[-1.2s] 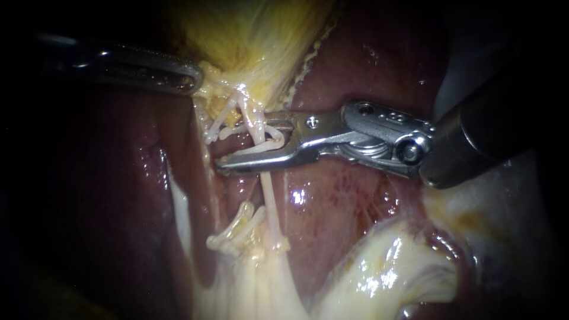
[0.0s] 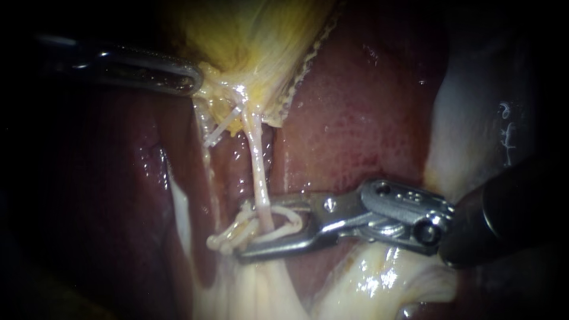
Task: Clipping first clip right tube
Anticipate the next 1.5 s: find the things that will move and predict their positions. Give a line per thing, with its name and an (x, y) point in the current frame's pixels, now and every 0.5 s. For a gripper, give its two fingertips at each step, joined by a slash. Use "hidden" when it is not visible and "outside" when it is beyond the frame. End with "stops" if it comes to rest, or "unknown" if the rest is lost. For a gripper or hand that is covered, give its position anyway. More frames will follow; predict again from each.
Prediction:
white surgical clip: (273, 222) (267, 236) (263, 239) (259, 239)
right gripper: (238, 255)/(245, 204) (234, 268)/(241, 214) (228, 262)/(234, 230) (222, 256)/(226, 240)

